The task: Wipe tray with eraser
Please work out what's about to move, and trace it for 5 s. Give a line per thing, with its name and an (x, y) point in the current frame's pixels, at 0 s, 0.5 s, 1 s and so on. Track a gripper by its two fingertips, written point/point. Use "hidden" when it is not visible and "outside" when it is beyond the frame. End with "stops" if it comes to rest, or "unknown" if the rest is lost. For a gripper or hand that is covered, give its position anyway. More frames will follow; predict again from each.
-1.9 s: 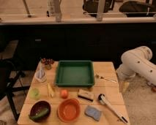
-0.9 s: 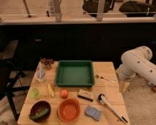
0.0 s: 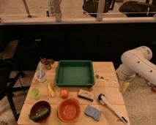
robot's right gripper: (121, 91)/(116, 74) (121, 91)/(116, 74) (121, 91)/(116, 74) (119, 93)/(117, 75) (113, 97)/(112, 79) (106, 100)/(106, 83) (104, 101)/(105, 84) (104, 101)/(105, 84) (100, 103)/(100, 86) (97, 105)/(96, 88) (93, 106)/(92, 90)

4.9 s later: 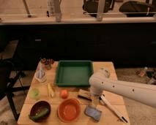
whiteboard eraser: (86, 95) (86, 95) (86, 95) (86, 95) (86, 95) (86, 95) (86, 97) (88, 97) (88, 97) (88, 97) (79, 96)
robot's right gripper: (94, 106)/(92, 89) (91, 107)/(90, 90) (89, 106)/(87, 90) (86, 105)/(84, 89) (85, 103)/(84, 88) (85, 103)/(84, 89) (86, 101)/(85, 92) (88, 99)/(88, 97) (91, 99)/(90, 98) (87, 97)/(87, 96) (77, 96)/(76, 94)

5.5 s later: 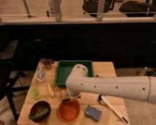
whiteboard eraser: (71, 95) (70, 95) (70, 87) (68, 79) (68, 75) (67, 72) (69, 72) (71, 71) (74, 71) (76, 73) (79, 76)
robot's right gripper: (70, 95)/(70, 94) (70, 95)/(70, 94) (69, 87)/(69, 86) (68, 79)/(68, 78) (66, 73)/(66, 72) (66, 72)/(66, 71) (68, 72)/(68, 71) (70, 70)/(70, 69) (73, 72)/(73, 71) (75, 73)/(75, 72) (79, 76)/(79, 75)

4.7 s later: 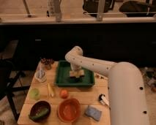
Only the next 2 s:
whiteboard eraser: (77, 74) (81, 77) (80, 78) stops
robot's right gripper: (76, 74)/(76, 74) (80, 77)/(80, 76) (79, 78)/(79, 78) stops

